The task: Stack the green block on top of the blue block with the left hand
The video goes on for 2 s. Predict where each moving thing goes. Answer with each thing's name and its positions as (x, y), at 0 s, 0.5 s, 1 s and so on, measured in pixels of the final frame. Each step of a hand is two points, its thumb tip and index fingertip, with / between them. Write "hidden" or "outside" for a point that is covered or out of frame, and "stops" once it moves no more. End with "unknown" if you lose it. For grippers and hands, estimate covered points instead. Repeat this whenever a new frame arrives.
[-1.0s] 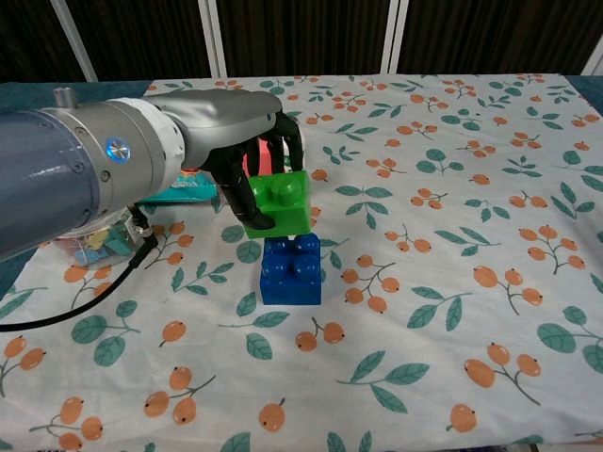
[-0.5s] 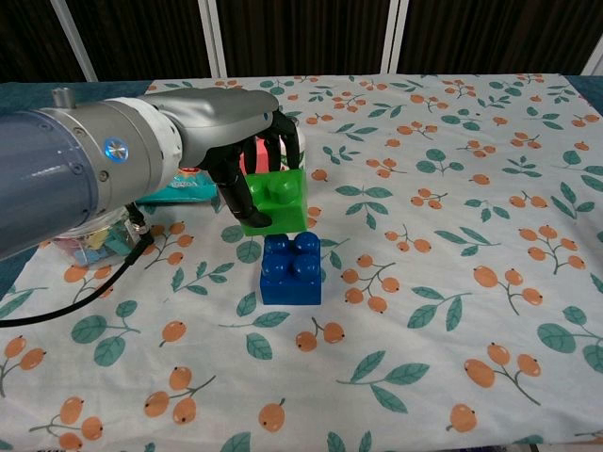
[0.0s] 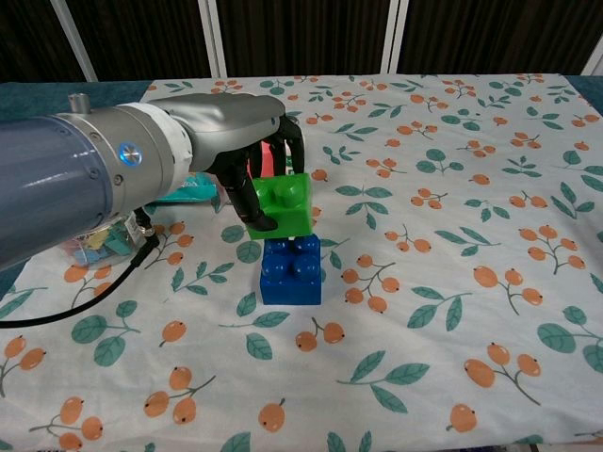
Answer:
green block: (280, 206) (293, 215) (290, 228) stops
left robot hand: (273, 226)/(299, 175) (288, 234)/(313, 185) (286, 246)/(310, 197) (282, 251)/(308, 201) (257, 233)/(297, 137)

